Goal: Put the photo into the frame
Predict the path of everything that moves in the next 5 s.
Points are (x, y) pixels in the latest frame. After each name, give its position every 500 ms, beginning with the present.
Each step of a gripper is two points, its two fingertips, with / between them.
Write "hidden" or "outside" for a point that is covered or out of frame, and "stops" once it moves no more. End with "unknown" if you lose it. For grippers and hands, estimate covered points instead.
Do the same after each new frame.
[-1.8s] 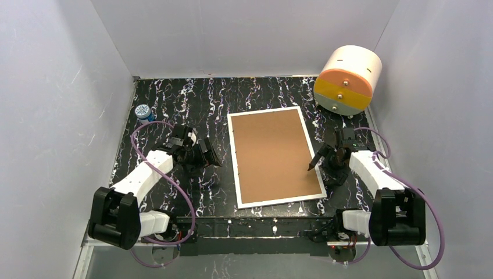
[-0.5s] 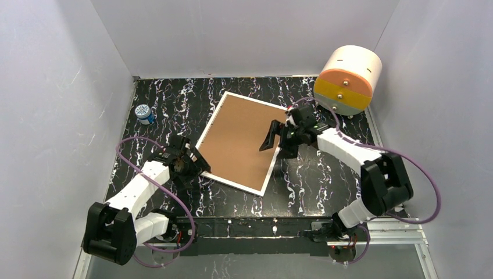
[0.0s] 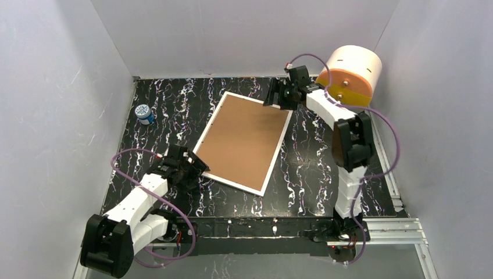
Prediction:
white picture frame with brown backing: (243, 141) (243, 141) (246, 146) (261, 159) (268, 163) stops
robot's left gripper: (195, 184)/(208, 169) (200, 175)/(213, 160) (202, 173)/(216, 160) (204, 167)/(219, 159) (209, 165)/(223, 157) (218, 168)/(222, 165) (210, 170)/(213, 168) (213, 171)/(218, 167) stops
robot's right gripper: (265, 105)/(281, 108) (266, 104)/(281, 104) (277, 118)/(292, 119) (297, 153)/(315, 158) (294, 134)/(310, 141) (247, 147)/(251, 148) (223, 152)/(225, 152) (215, 150)/(217, 151) stops

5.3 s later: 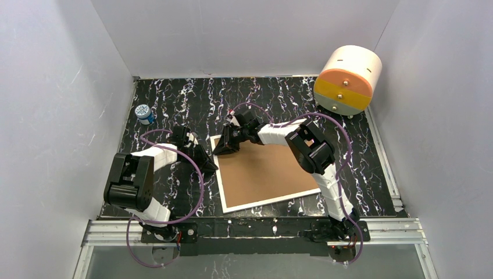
robot's right gripper: (215, 152)/(216, 153) (216, 152)/(218, 153) (220, 152)/(222, 153) (225, 155)/(226, 156) (226, 181)/(228, 181) (219, 184)/(220, 184) (220, 183)/(220, 183) (222, 183)/(222, 183) (225, 183)/(226, 183) (229, 175)/(231, 176) (281, 136)/(291, 139)

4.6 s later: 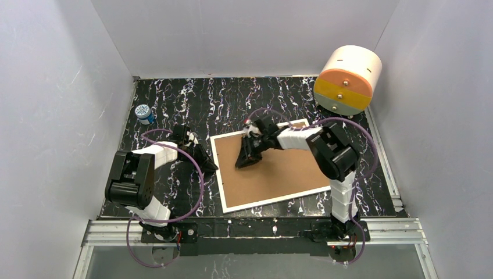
white picture frame with brown backing: (269, 163) (269, 163) (269, 163) (266, 156) (263, 147) (259, 147) (256, 147) (255, 147) (257, 147) (259, 151) (259, 153)
robot's left gripper: (215, 170)/(217, 169) (209, 169)/(218, 162) (212, 166)/(223, 157) (217, 159)/(227, 148) (216, 130)/(226, 121) (220, 114)/(229, 106) (205, 121)/(219, 115) (197, 150)/(210, 142) (206, 157)/(216, 149) (212, 148)/(216, 144) (208, 149)/(218, 141)
robot's right gripper: (236, 165)/(239, 166) (295, 137)/(311, 143) (319, 154)/(337, 164) (311, 158)/(328, 168) (297, 161)/(311, 171) (277, 174)/(291, 183) (282, 147)/(299, 153) (278, 122)/(296, 126) (280, 124)/(297, 128) (287, 141)/(303, 145) (249, 135)/(259, 137)

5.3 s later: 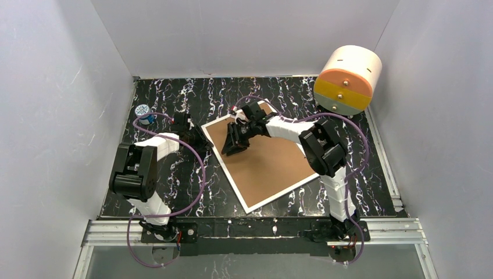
robot's left gripper: (207, 149)/(212, 144) (209, 148)/(211, 146) (210, 148)/(212, 146) (210, 148)/(212, 146) (211, 148)/(212, 146) (211, 148)/(212, 146) (209, 149)/(212, 146) (204, 156)/(218, 147) (216, 161)/(221, 158) stops
robot's right gripper: (222, 152)/(227, 154) (216, 150)/(217, 151) (214, 148)/(215, 148) (215, 147)/(215, 147) (217, 147)/(217, 147) (221, 146)/(222, 147) (230, 144)/(232, 145) (230, 165)/(232, 166) (223, 170)/(224, 170) (225, 165)/(226, 165) (226, 165)/(227, 165)

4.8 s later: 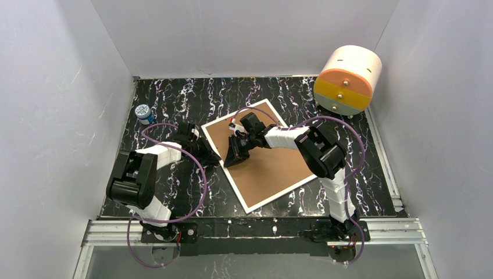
robot's left gripper: (217, 161)/(219, 159) (218, 161)/(219, 159) (216, 161)/(222, 156) (217, 169)/(227, 162) (226, 175)/(229, 172) (226, 175)/(228, 173) (226, 175)/(228, 173) (226, 175)/(228, 173) (226, 175)/(228, 173) (225, 174)/(231, 170) (220, 168)/(231, 162)
robot's right gripper: (226, 165)/(227, 165) (229, 163)/(230, 163) (237, 162)/(241, 163) (239, 182)/(242, 182) (236, 188)/(236, 188) (237, 187)/(237, 187) (235, 187)/(238, 187) (234, 187)/(239, 187) (237, 182)/(243, 183) (269, 157)/(279, 160) (300, 146)/(317, 155)

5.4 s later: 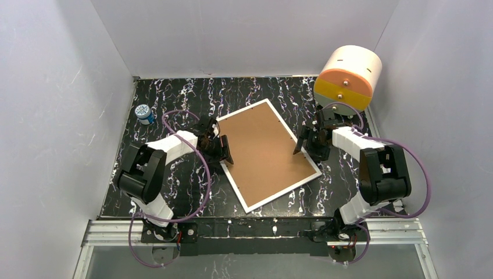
robot's left gripper: (220, 166)/(232, 162) (219, 151)/(231, 147) (224, 130)/(236, 127) (201, 135)/(220, 128) (194, 166)/(209, 155) (202, 183)/(211, 173) (208, 179)/(212, 174) stops
robot's right gripper: (295, 153)/(312, 159) (286, 169)/(302, 174) (262, 189)/(278, 193) (258, 154)/(274, 157) (226, 155)/(232, 156) (217, 171)/(219, 171) (218, 179)/(220, 179) (218, 178)/(220, 178) (219, 177)/(221, 177) (221, 175)/(223, 175) (220, 171)/(228, 171)

